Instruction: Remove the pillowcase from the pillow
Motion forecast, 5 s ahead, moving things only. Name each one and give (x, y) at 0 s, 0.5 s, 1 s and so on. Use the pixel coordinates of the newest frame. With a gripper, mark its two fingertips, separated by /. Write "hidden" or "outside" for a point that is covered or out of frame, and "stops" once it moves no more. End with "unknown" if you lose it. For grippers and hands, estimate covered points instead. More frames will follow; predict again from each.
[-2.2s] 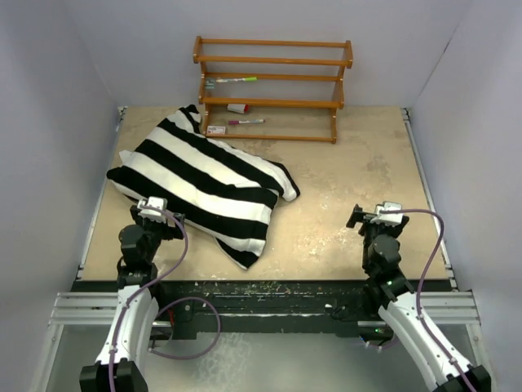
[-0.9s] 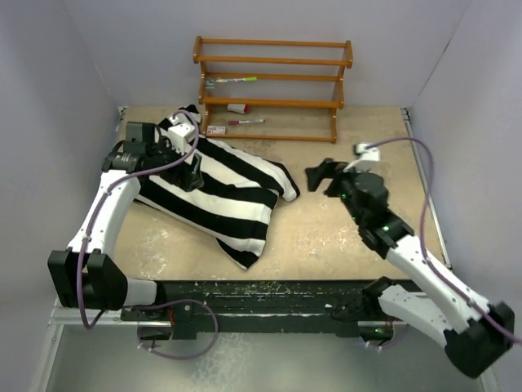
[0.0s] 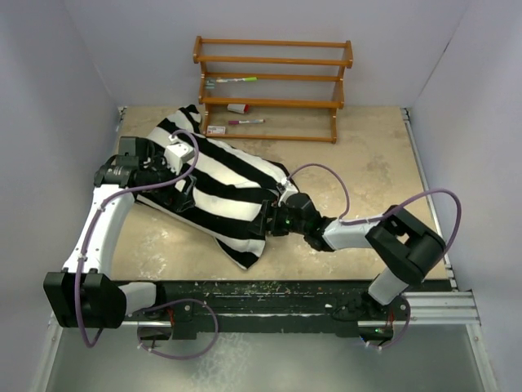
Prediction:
black-and-white striped pillowcase: (206, 184) (204, 174) (202, 165) (201, 162) (203, 162) (209, 167) (210, 174) (206, 180) (217, 177) (252, 164) (259, 167)
robot's left gripper: (176, 187)/(195, 203) (180, 187)/(198, 204) (193, 171)/(209, 198) (183, 161)/(203, 192) (200, 171)/(201, 172) (197, 166)/(197, 166) (197, 175)/(197, 175) (194, 182)/(194, 182) (187, 146)/(199, 172) (177, 161)/(192, 183) (170, 158)/(187, 169)
robot's right gripper: (247, 227)/(263, 227) (253, 224)/(253, 224) (231, 144)/(231, 144) (209, 106)/(210, 106) (229, 132)/(231, 132) (282, 164)/(310, 137) (229, 192)/(240, 151) (217, 196)/(219, 161) (271, 163)/(274, 161) (314, 164)/(317, 165) (318, 169)/(322, 169)

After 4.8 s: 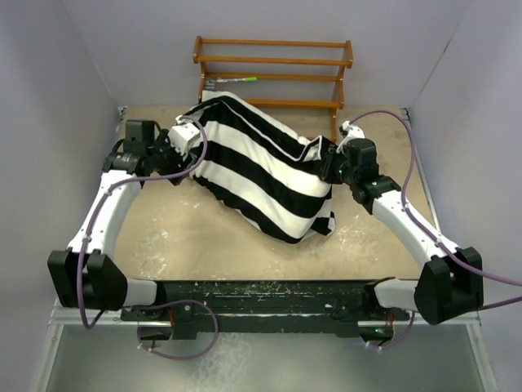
black-and-white striped pillowcase: (259, 167) (259, 166) (255, 167) (237, 172) (232, 179) (247, 168) (250, 182) (254, 200) (254, 199) (255, 198) (258, 195)
robot's left gripper: (173, 159)/(189, 173) (172, 156)/(189, 159) (180, 149)/(180, 149) (120, 86)/(120, 86) (145, 104)/(145, 104) (151, 116)/(151, 116) (205, 158)/(205, 158) (219, 155)/(219, 155) (214, 147)/(214, 147) (210, 142)/(211, 142) (207, 178)/(215, 210)
robot's right gripper: (315, 169)/(319, 170) (317, 163)/(321, 163) (313, 167)/(317, 167) (312, 173)/(315, 172) (316, 178)/(320, 178) (309, 114)/(321, 116) (280, 135)/(310, 132) (189, 233)/(215, 209) (224, 232)/(252, 214) (227, 219)/(238, 211) (241, 166)/(242, 166)

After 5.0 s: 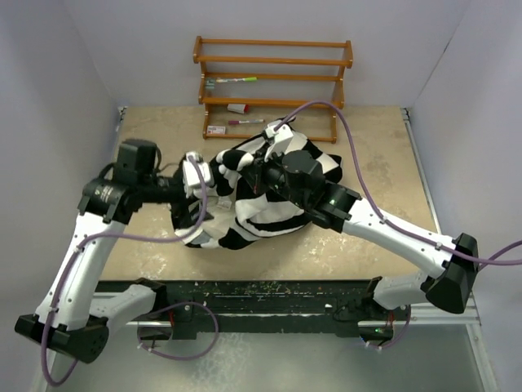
black-and-white striped pillowcase: (258, 194) (259, 193) (259, 193) (259, 193) (261, 191) (254, 175) (232, 138) (241, 149) (233, 146) (231, 152) (230, 163)
cream pillow with bear print: (256, 196) (258, 195) (258, 195) (258, 195) (260, 192) (254, 177) (231, 138) (236, 146) (229, 144) (228, 148) (228, 153)
robot's left gripper: (207, 183)/(215, 215) (205, 214)/(205, 243) (208, 194)/(204, 224) (213, 199)/(209, 227) (221, 207)/(215, 236) (216, 188)/(216, 188) (182, 107)/(182, 107) (200, 114)/(200, 115) (202, 124)/(203, 124) (204, 132)/(205, 132) (210, 142)/(211, 143)
robot's right gripper: (241, 167)/(242, 167) (240, 163)/(241, 163) (239, 169)/(240, 169) (240, 168)/(241, 168) (239, 170)/(239, 170) (246, 165)/(247, 165) (270, 94)/(288, 91) (307, 114)/(334, 97) (259, 159)/(280, 145) (271, 153)/(272, 153) (279, 186)/(279, 186)

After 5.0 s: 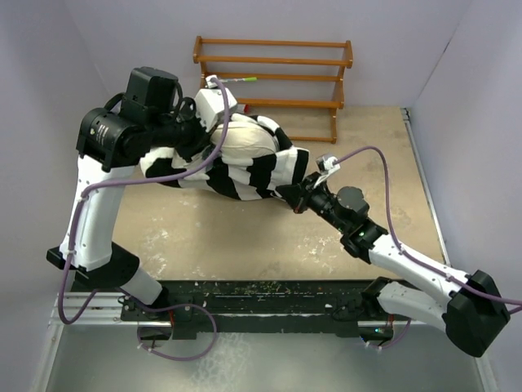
black-and-white striped pillowcase: (230, 163) (231, 160) (234, 167) (234, 170) (234, 173) (241, 177) (251, 176) (255, 177) (257, 178) (261, 191) (251, 189)
cream pillow with bear print: (228, 154) (227, 151) (230, 159) (230, 161) (229, 164) (236, 167) (244, 167) (249, 166) (251, 167) (253, 168) (238, 148)
robot's left gripper: (210, 142)/(211, 142) (207, 139)/(207, 139) (213, 147)/(213, 147) (217, 151)/(217, 151) (213, 156)/(214, 157) (176, 120)/(202, 155) (181, 144)/(203, 161) (190, 147)/(191, 148) (174, 138)/(174, 138) (189, 171)/(190, 172) (155, 136)/(186, 167)
robot's right gripper: (278, 187)/(279, 187) (292, 159)/(317, 130) (247, 156)/(263, 115) (236, 167)/(245, 131) (232, 161)/(234, 151) (255, 146)/(256, 144) (269, 156)/(271, 154) (278, 160)/(279, 158) (289, 161)/(290, 159) (295, 150)/(297, 149) (268, 93)/(270, 92)

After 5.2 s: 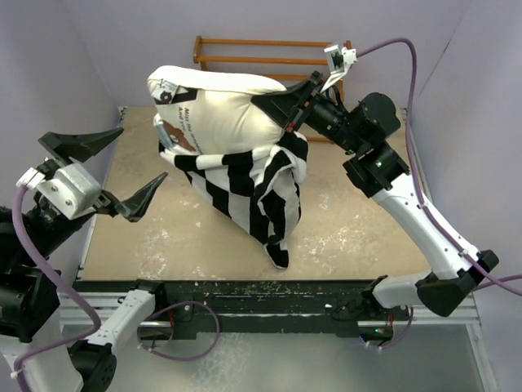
black-and-white striped pillowcase: (246, 188) (239, 195) (234, 204) (232, 208) (230, 202) (225, 185) (223, 178) (218, 178) (215, 182) (226, 194) (238, 205)
cream pillow with bear print: (231, 139) (216, 161) (205, 179) (199, 186) (199, 170) (194, 156) (192, 147) (188, 140) (187, 142) (201, 153) (217, 157)
robot's left gripper: (127, 126)/(167, 166) (176, 114)/(192, 155) (171, 122)/(187, 165) (190, 146)/(199, 183) (194, 148)/(196, 152) (189, 123)/(192, 126) (189, 124)/(192, 128) (171, 102)/(176, 106) (175, 107)/(179, 112) (190, 123)/(193, 128) (198, 130)/(202, 138)
robot's right gripper: (255, 95)/(256, 94) (233, 121)/(233, 119) (207, 139)/(207, 137) (199, 148)/(200, 146) (228, 157)/(240, 132) (252, 161)/(268, 142) (253, 145)/(253, 145) (279, 175)/(279, 174) (285, 153)/(312, 145) (247, 122)/(266, 86) (214, 158)/(219, 136)

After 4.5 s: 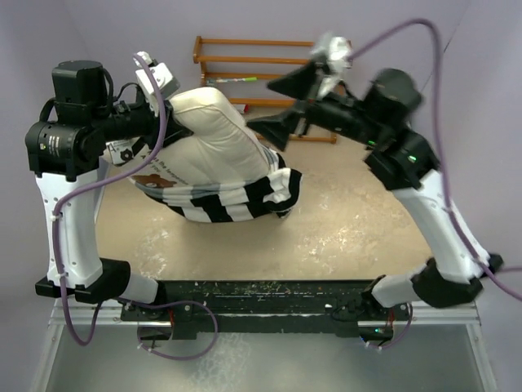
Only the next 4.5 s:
black-and-white striped pillowcase: (226, 194) (238, 205) (259, 207) (266, 207) (262, 206) (265, 200) (269, 191) (253, 164) (257, 175) (260, 181)
cream pillow with bear print: (201, 153) (217, 157) (251, 151) (258, 150) (252, 148) (256, 133) (267, 111) (292, 66) (295, 72) (299, 76)
robot's left gripper: (190, 123)/(193, 128) (197, 129)/(203, 139) (176, 146)/(197, 173) (180, 172)/(195, 188) (192, 178)/(198, 193) (198, 174)/(198, 174) (199, 188)/(202, 193) (188, 181)/(203, 204) (177, 162)/(186, 182) (167, 158)/(185, 181)
robot's right gripper: (245, 122)/(264, 86) (214, 157)/(219, 137) (283, 130)/(285, 128) (283, 142)/(283, 139) (281, 137)/(279, 133) (287, 125)/(285, 121) (307, 89)/(305, 83) (346, 56)/(345, 49) (350, 58)/(348, 51) (355, 60)/(353, 53)

